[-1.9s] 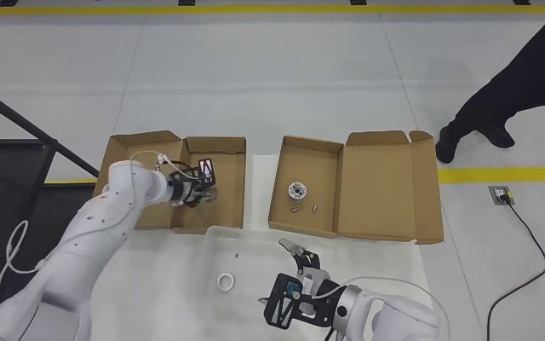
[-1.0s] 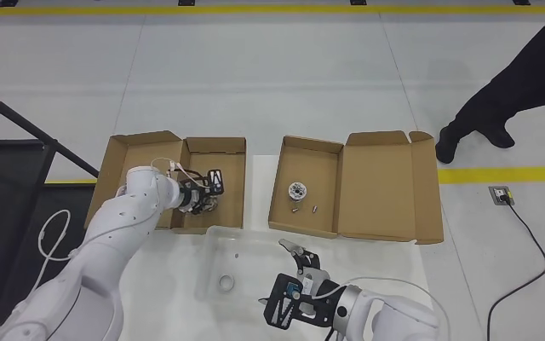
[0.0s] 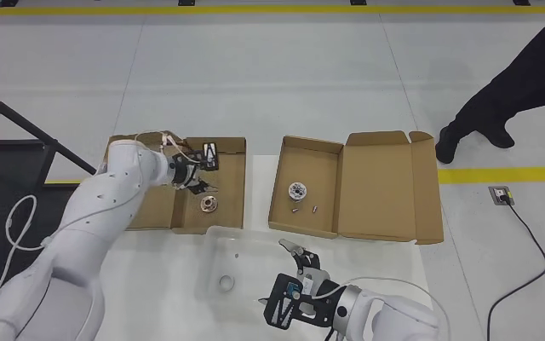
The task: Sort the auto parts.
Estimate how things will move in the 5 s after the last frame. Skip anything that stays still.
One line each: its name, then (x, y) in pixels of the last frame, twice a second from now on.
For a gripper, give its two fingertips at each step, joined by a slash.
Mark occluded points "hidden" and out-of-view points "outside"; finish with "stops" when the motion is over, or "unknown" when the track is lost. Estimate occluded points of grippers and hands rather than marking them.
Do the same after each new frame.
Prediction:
white plastic ring: (226, 282) (226, 282) (226, 282) (226, 282) (226, 282) (226, 282) (226, 282) (226, 282) (226, 282) (227, 280) (228, 264)
robot's left gripper: (213, 161)/(217, 194) (231, 171)/(225, 213) (238, 191)/(221, 244) (250, 209)/(229, 262) (245, 237)/(224, 283) (234, 247)/(217, 285) (233, 250)/(217, 288) (235, 258)/(225, 283) (235, 263)/(227, 283) (233, 268)/(228, 279) (237, 258)/(236, 259)

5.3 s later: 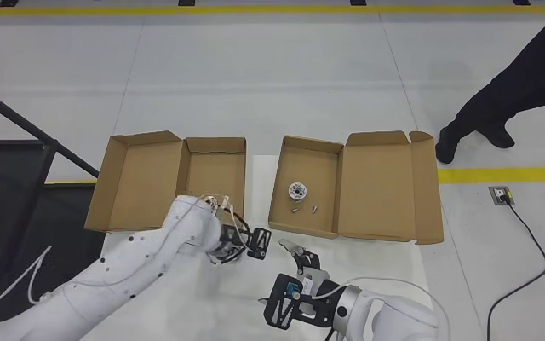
white plastic ring: (228, 255) (197, 237) (192, 224) (187, 211) (186, 211) (190, 211) (197, 204) (203, 200) (202, 204) (207, 203) (208, 203)
robot's left gripper: (238, 245)/(238, 246) (197, 225)/(197, 226) (195, 225)/(195, 226) (187, 199)/(187, 200) (193, 199)/(194, 201) (188, 205)/(188, 206) (202, 192)/(203, 193) (203, 195)/(203, 196) (200, 197)/(201, 198) (204, 195)/(205, 196) (199, 186)/(209, 203)

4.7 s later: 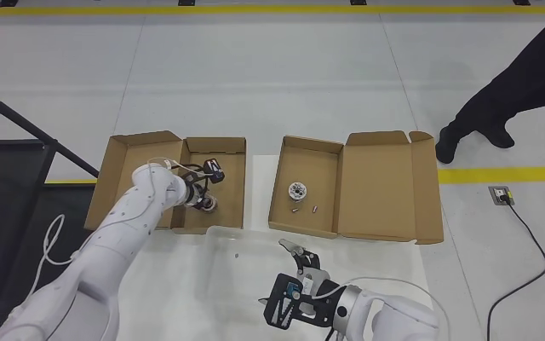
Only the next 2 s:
robot's left gripper: (202, 190)/(208, 201) (199, 182)/(209, 199) (200, 153)/(220, 182) (191, 143)/(222, 180) (178, 159)/(207, 202)

